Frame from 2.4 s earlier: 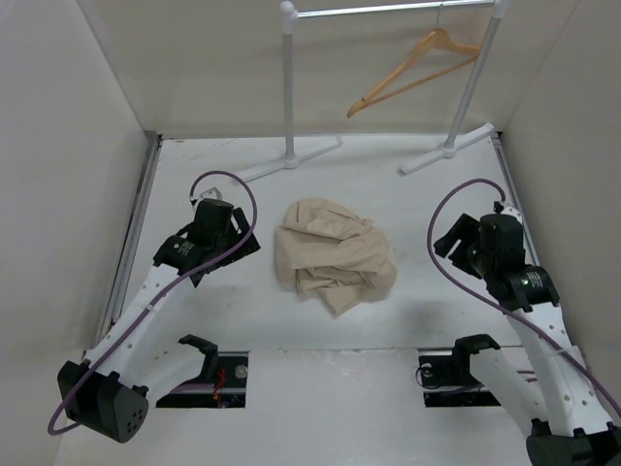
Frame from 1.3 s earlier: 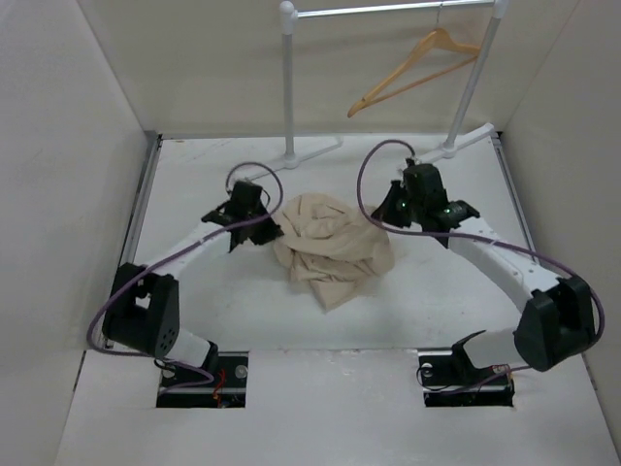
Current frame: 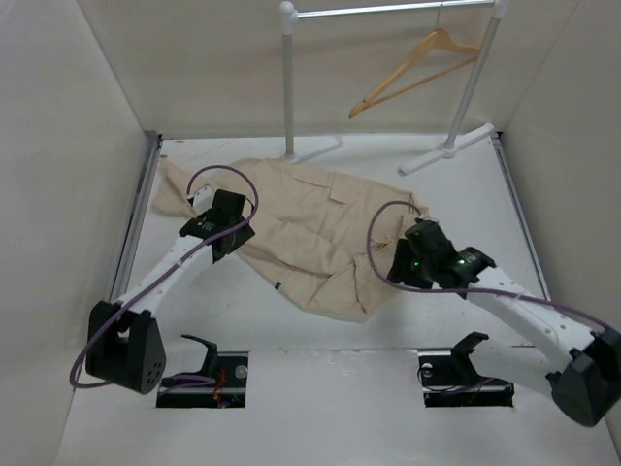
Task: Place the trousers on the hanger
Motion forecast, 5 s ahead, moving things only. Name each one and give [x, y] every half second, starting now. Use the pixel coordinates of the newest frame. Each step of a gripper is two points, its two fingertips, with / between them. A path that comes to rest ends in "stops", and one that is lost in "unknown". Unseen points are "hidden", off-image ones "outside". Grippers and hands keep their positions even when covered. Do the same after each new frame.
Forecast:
beige trousers: [309, 232] [310, 232] [308, 225] [322, 230] [323, 233] [318, 233] [310, 237] [308, 249] [312, 253] stops
robot's left gripper: [226, 246]/[243, 234] [224, 231]/[241, 217] [230, 221]/[232, 219] [183, 236]/[193, 221] [183, 203]/[190, 188] [184, 184]/[185, 182] [125, 256]/[126, 254] [149, 281]/[157, 263] [197, 246]/[204, 235] [208, 228]/[210, 224] [208, 224]/[209, 223]
robot's right gripper: [389, 276]/[406, 280] [354, 264]/[367, 264] [419, 258]/[419, 258] [472, 290]/[472, 290] [456, 278]/[456, 278] [455, 275]/[455, 275] [455, 276]/[455, 276] [468, 275]/[468, 275] [499, 275]/[502, 281] [466, 215]/[476, 224] [438, 210]/[451, 214]

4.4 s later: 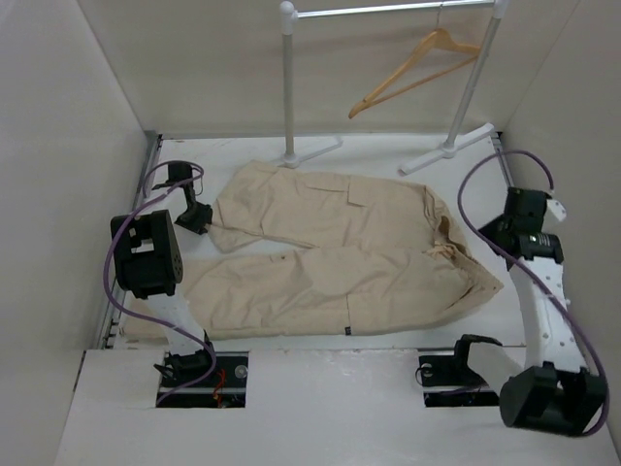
robot's left gripper: [206, 231]/[209, 224] [209, 225]/[210, 223] [172, 174]/[173, 172] [175, 190]/[178, 187] [164, 237]/[178, 219] [183, 225]/[194, 213] [163, 178]/[166, 175] [162, 226]/[174, 213] [141, 310]/[145, 294] [144, 334]/[148, 319] [163, 337]/[162, 321]
robot's right gripper: [486, 232]/[492, 239] [437, 212]/[458, 219] [467, 210]/[467, 210] [482, 214]/[482, 214] [485, 185]/[494, 199] [415, 219]/[423, 225] [397, 246]/[413, 256] [414, 247]/[414, 247] [379, 265]/[395, 269] [381, 273]/[399, 277] [383, 270]/[401, 274]

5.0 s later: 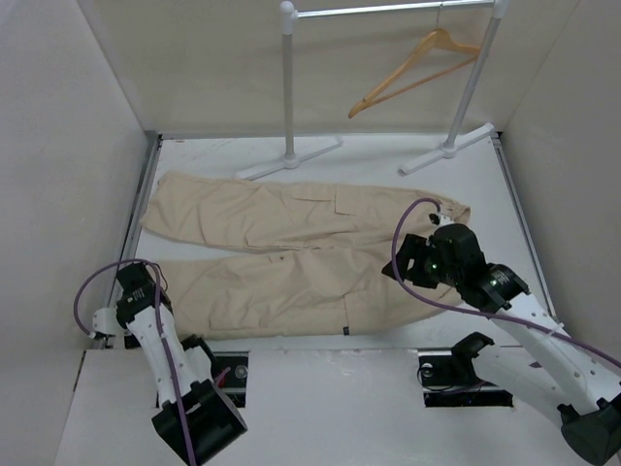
beige trousers: [306, 256] [306, 256] [307, 255] [308, 254] [308, 246] [313, 227] [316, 214] [316, 210] [316, 210] [330, 220] [345, 233]
robot's left gripper: [165, 338]/[163, 322] [164, 338]/[161, 328] [162, 305]/[161, 303] [169, 295]/[169, 293] [164, 292]/[164, 290] [140, 228]/[140, 226] [161, 170]/[163, 168] [168, 201]/[182, 188] [173, 222]/[184, 208] [169, 235]/[180, 221] [228, 257]/[244, 245]
robot's right gripper: [383, 270]/[402, 274] [387, 273]/[405, 277] [445, 268]/[459, 280] [460, 287]/[469, 299] [459, 282]/[459, 282] [465, 225]/[465, 225] [448, 173]/[448, 173] [451, 182]/[465, 200] [464, 211]/[473, 232] [484, 210]/[484, 210] [534, 173]/[534, 173]

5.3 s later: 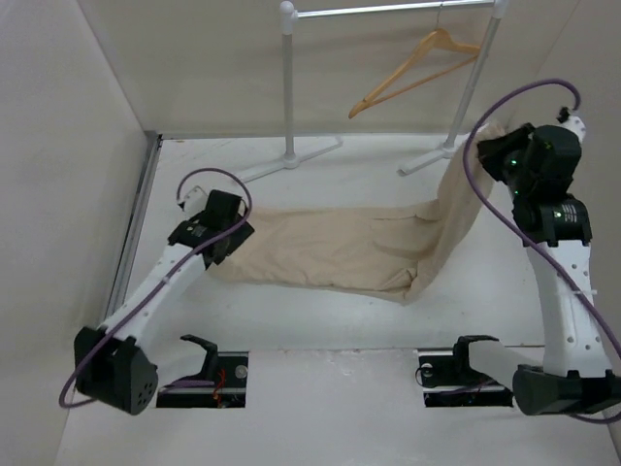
beige trousers: [355, 241] [312, 241] [294, 251] [289, 254] [285, 253] stops
wooden hanger: [423, 68] [423, 68] [423, 68] [423, 68] [423, 68] [423, 68] [425, 66] [418, 62] [405, 65] [395, 62] [397, 60]
robot's left gripper: [227, 248]/[245, 232] [162, 246]/[174, 221] [155, 247]/[167, 222] [240, 246]/[258, 232] [218, 251]/[234, 235] [275, 231]/[277, 229] [286, 252]/[295, 249] [286, 254]/[296, 251] [283, 239]/[298, 233] [285, 221]/[301, 214] [288, 195]/[307, 186]
robot's right gripper: [481, 142]/[482, 143] [287, 165]/[289, 165] [231, 254]/[253, 253] [358, 258]/[360, 259] [371, 273]/[383, 280] [400, 96]/[408, 101] [384, 76]/[396, 86] [373, 76]/[378, 79] [375, 95]/[379, 97] [369, 89]/[372, 92] [377, 82]/[379, 85]

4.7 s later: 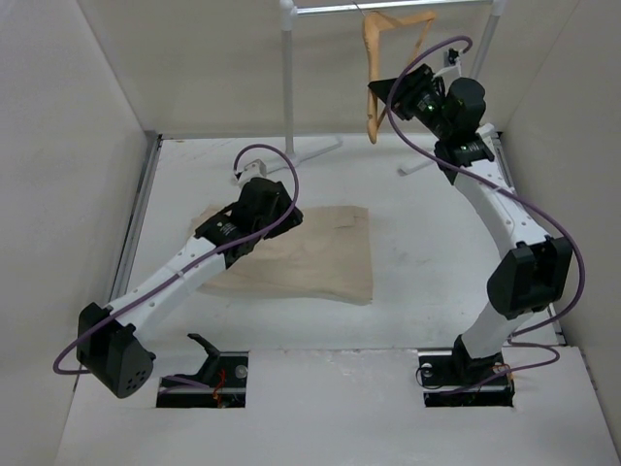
beige trousers: [282, 253] [282, 253] [282, 253] [282, 253] [282, 253] [282, 253] [282, 253] [282, 253] [274, 252] [265, 251] [273, 244]
wooden hanger: [391, 58] [402, 62] [390, 124] [381, 181] [376, 228] [372, 258] [372, 259] [371, 260] [327, 258] [284, 256] [283, 246]
robot's left gripper: [284, 221]/[300, 214] [293, 179]/[314, 169] [334, 143]/[360, 133] [361, 168]/[368, 166] [367, 215]/[371, 214] [358, 240]/[362, 239] [361, 247]/[364, 246] [358, 250]/[361, 248] [301, 242]/[305, 240] [273, 242]/[277, 240] [262, 244]/[266, 243]
robot's right gripper: [371, 83]/[374, 86] [382, 92]/[383, 95] [374, 171]/[376, 174] [372, 202]/[374, 204] [397, 228]/[403, 232] [384, 256]/[388, 259] [369, 254]/[378, 258] [365, 255]/[365, 255] [385, 229]/[385, 229] [353, 252]/[367, 260] [362, 260]/[362, 260]

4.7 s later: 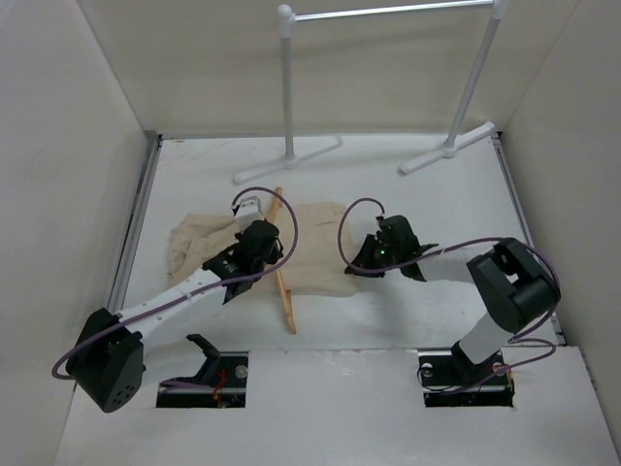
beige trousers: [265, 250] [281, 237] [296, 223] [316, 207] [332, 208] [348, 208] [378, 162] [397, 129] [398, 134] [394, 117] [396, 120]
wooden hanger: [279, 258] [286, 233] [292, 208] [305, 185] [326, 177] [346, 170] [382, 112] [408, 68] [411, 74] [405, 66] [405, 69]
robot's left gripper: [270, 243]/[274, 242] [262, 243]/[267, 242] [271, 219]/[276, 218] [303, 155]/[309, 155] [318, 165]/[324, 165] [304, 144]/[336, 141] [245, 156]/[277, 147] [229, 229]/[256, 216] [229, 233]/[254, 218] [228, 235]/[259, 216] [247, 242]/[280, 227]
robot's right gripper: [347, 270]/[347, 270] [368, 257]/[368, 257] [368, 246]/[382, 254] [340, 204]/[353, 198] [295, 221]/[303, 219] [313, 209]/[317, 211] [346, 131]/[349, 135] [371, 71]/[374, 75] [370, 90]/[373, 95] [385, 78]/[400, 100] [406, 194]/[425, 211]

